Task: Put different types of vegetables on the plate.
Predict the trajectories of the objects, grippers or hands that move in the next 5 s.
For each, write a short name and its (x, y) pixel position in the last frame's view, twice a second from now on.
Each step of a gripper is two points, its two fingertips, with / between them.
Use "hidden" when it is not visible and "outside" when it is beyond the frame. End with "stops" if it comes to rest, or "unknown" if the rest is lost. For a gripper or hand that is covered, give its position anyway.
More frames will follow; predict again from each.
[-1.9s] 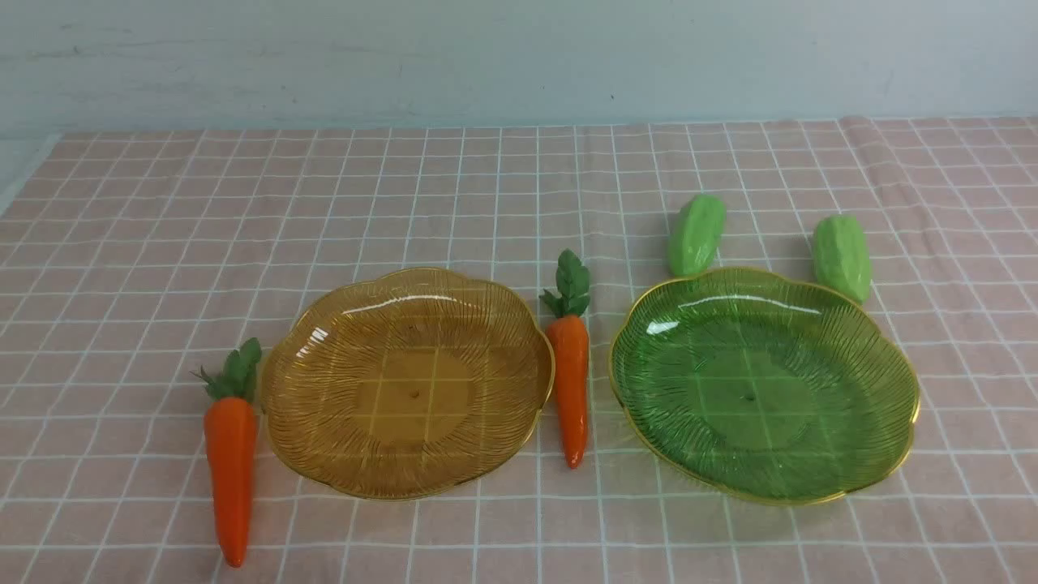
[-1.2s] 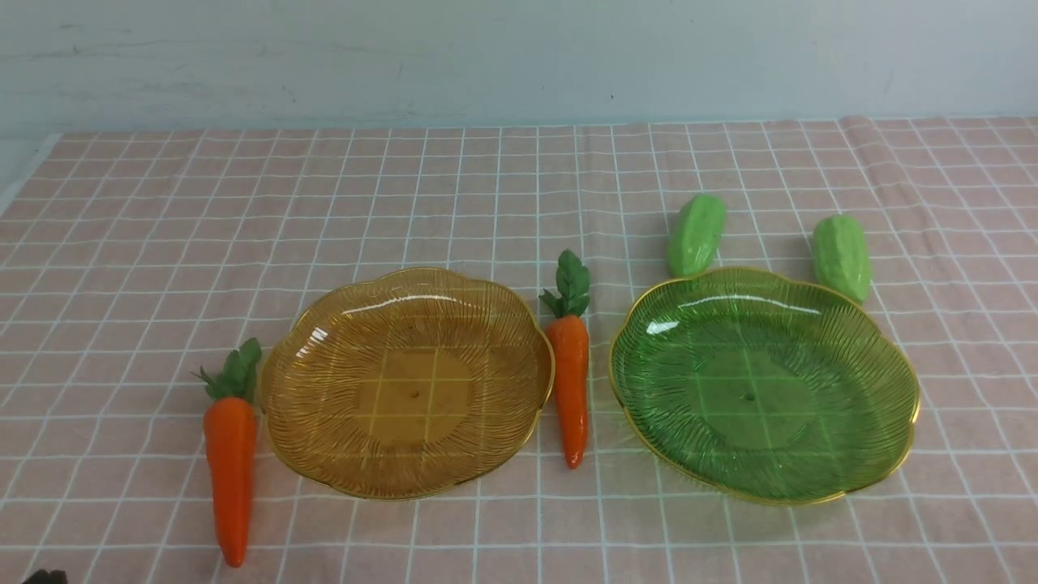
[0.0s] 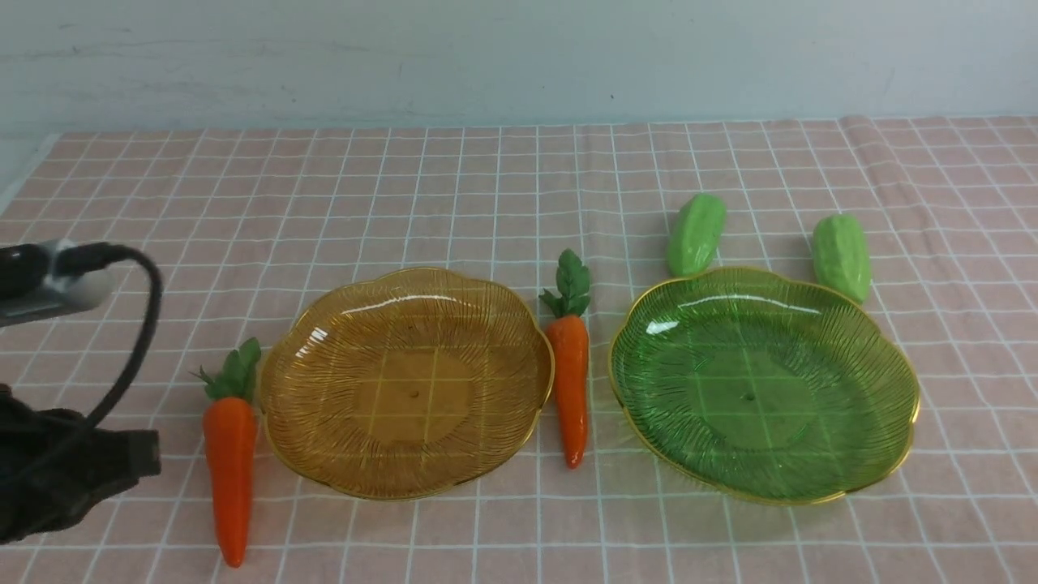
orange carrot: (232, 448) (232, 448) (227, 454) (238, 406) (347, 291) (391, 373) stops
green gourd: (842, 258) (842, 258) (842, 258) (842, 258) (842, 258) (842, 258) (849, 241) (869, 180) (796, 265) (722, 350) (693, 384)
robot's left gripper: (139, 464)/(139, 464) (193, 432)/(196, 432) (204, 486)/(269, 477) (205, 471)/(231, 468) (355, 338)/(381, 341) (342, 363)/(415, 375) (328, 375)/(398, 384) (317, 373)/(389, 383) (316, 376)/(386, 389) (314, 380)/(384, 394) (301, 402)/(373, 417)
robot's right gripper: outside outside outside outside (1025, 200)/(1026, 200) (875, 186)/(934, 196) (812, 248)/(856, 254) (786, 176)/(836, 184) (683, 329)/(758, 324) (670, 193)/(737, 201) (666, 247)/(707, 253)

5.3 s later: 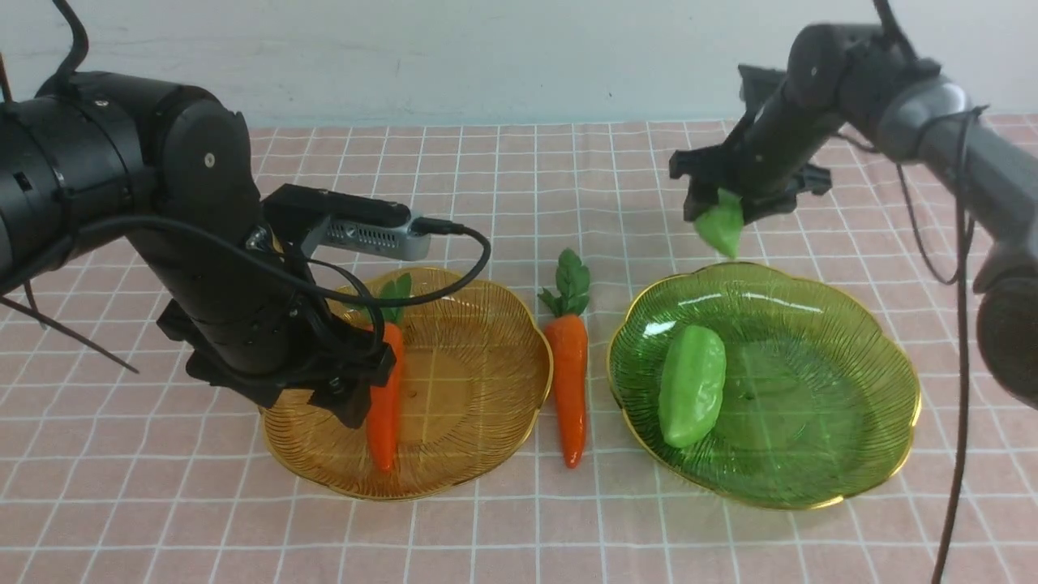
orange carrot: (568, 352) (568, 352) (568, 352) (568, 352) (568, 352) (568, 352) (568, 352) (574, 346) (561, 310) (436, 289) (442, 343)
green gourd: (720, 214) (832, 310) (851, 359) (807, 377) (762, 394) stops
robot's left gripper: (302, 415)/(359, 427) (487, 435)/(487, 435) (540, 473)/(593, 489) (583, 458)/(634, 467) (575, 459)/(624, 466) (562, 444)/(610, 451) (573, 454)/(603, 458) (582, 422)/(600, 424) (469, 343)/(489, 346) (432, 412)/(454, 414) (397, 435)/(473, 446)
robot's right gripper: (728, 109)/(776, 113) (828, 388)/(885, 387) (790, 398)/(863, 399) (791, 406)/(863, 405) (789, 401)/(861, 400) (788, 401)/(861, 399) (786, 401)/(858, 399) (788, 412)/(860, 411) (778, 419)/(848, 417) (791, 351)/(860, 344) (922, 306)/(1000, 275)

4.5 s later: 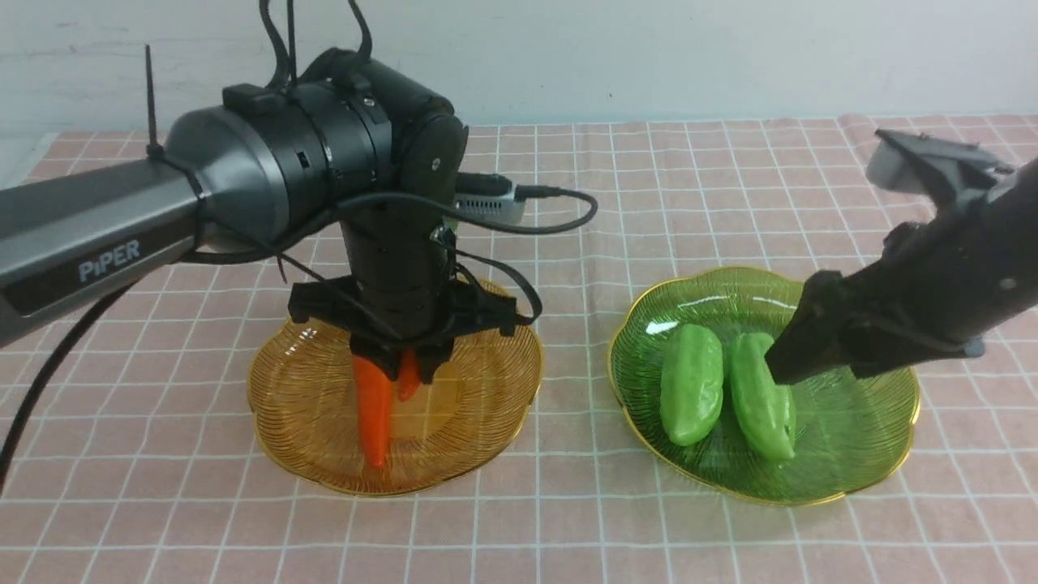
orange carrot: (428, 287) (443, 347) (448, 367) stops
robot's left gripper: (433, 416)/(456, 417) (397, 436)/(472, 447) (409, 357)/(410, 357) (254, 267)/(254, 267) (193, 434)/(193, 434) (182, 440)/(182, 440) (152, 465)/(152, 465) outside outside stops
robot's right gripper: (797, 348)/(867, 339) (935, 306)/(1012, 274) outside outside outside outside outside outside outside outside outside

